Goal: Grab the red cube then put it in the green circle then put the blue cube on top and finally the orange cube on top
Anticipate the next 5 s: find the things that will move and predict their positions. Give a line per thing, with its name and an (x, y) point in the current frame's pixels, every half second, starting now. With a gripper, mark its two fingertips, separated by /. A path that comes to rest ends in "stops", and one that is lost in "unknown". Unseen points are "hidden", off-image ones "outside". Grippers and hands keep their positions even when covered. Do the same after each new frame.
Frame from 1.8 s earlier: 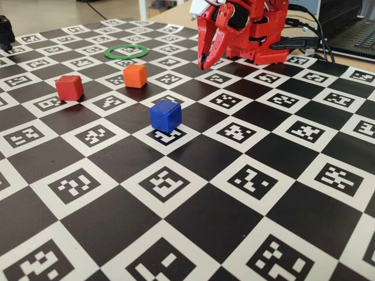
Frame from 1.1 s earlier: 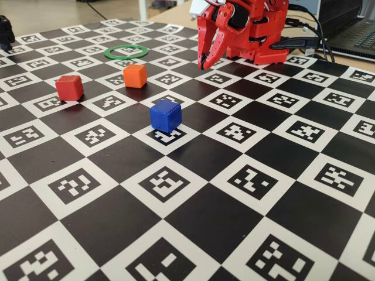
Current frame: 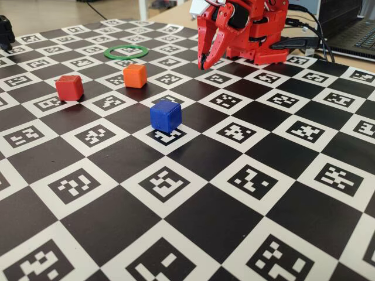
red robot gripper: (205, 69)/(200, 68) (205, 69)/(200, 68) (206, 66)/(202, 66) (205, 43)/(201, 42) outside outside (77, 1)/(115, 4) (39, 8)/(97, 18) (41, 39)/(98, 46) (37, 64)/(94, 70) (40, 87)/(92, 91)

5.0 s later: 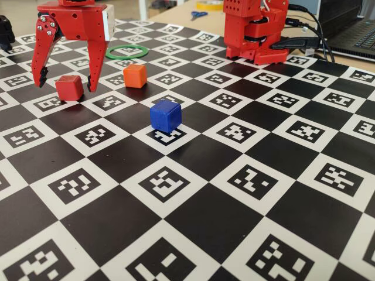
red cube: (70, 88) (69, 88) (69, 88) (68, 88) (74, 83) (73, 36) hidden hidden (132, 5) (132, 15) (132, 28)
red robot gripper: (40, 87)/(92, 91) (47, 90)/(88, 92) (55, 93)/(84, 94) (54, 93)/(83, 94) (60, 89)/(89, 88) (56, 42)/(88, 42) outside outside (122, 11)/(140, 6) (122, 21)/(139, 17) (123, 34)/(139, 30)

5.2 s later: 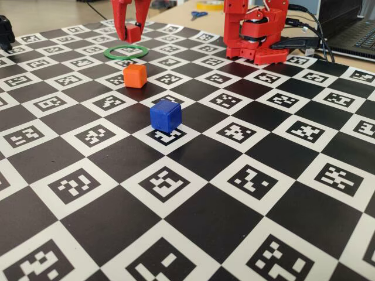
red cube: (132, 34) (129, 41) (129, 43) (128, 45) stops
red robot gripper: (123, 40)/(139, 36) (120, 47)/(136, 43) (119, 49)/(135, 45) (117, 51)/(135, 46) (113, 52)/(136, 47) (101, 46)/(136, 44) (94, 21)/(133, 22) (91, 2)/(134, 4) outside outside (142, 53)/(180, 42)

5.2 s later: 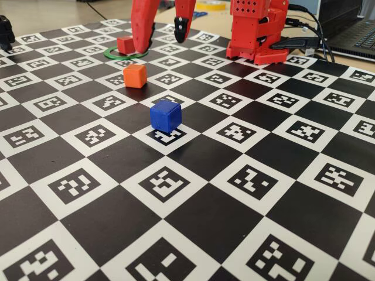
blue cube: (166, 116) (166, 116) (166, 116) (166, 116) (167, 116) (170, 110) (175, 90) (178, 77) hidden hidden hidden
red robot gripper: (142, 53)/(180, 42) (140, 79)/(179, 64) (138, 105)/(178, 86) (137, 128)/(177, 106) (142, 133)/(177, 111) (158, 125)/(178, 106) (162, 104)/(182, 85) (165, 91)/(185, 72) outside outside outside

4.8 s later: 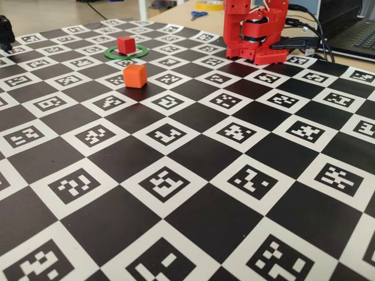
blue cube: hidden (116, 5) (118, 12) (122, 25) (125, 30) stops
red robot gripper: outside (105, 11)/(124, 6) (108, 18)/(127, 14) (112, 30)/(130, 26) (115, 36)/(133, 32) (116, 37)/(134, 33) (116, 37)/(134, 33) (108, 40)/(136, 35) (100, 39)/(137, 35) (98, 27)/(135, 23) outside

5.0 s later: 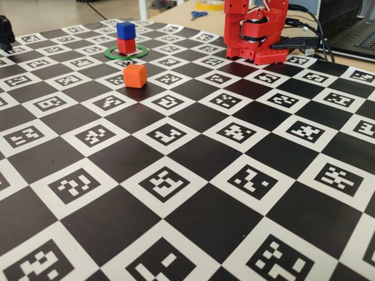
red robot gripper: outside outside outside (91, 7)/(141, 16) (107, 36)/(152, 40) (118, 61)/(161, 63) (118, 67)/(157, 70) (118, 74)/(153, 77) (122, 80)/(149, 83) stops

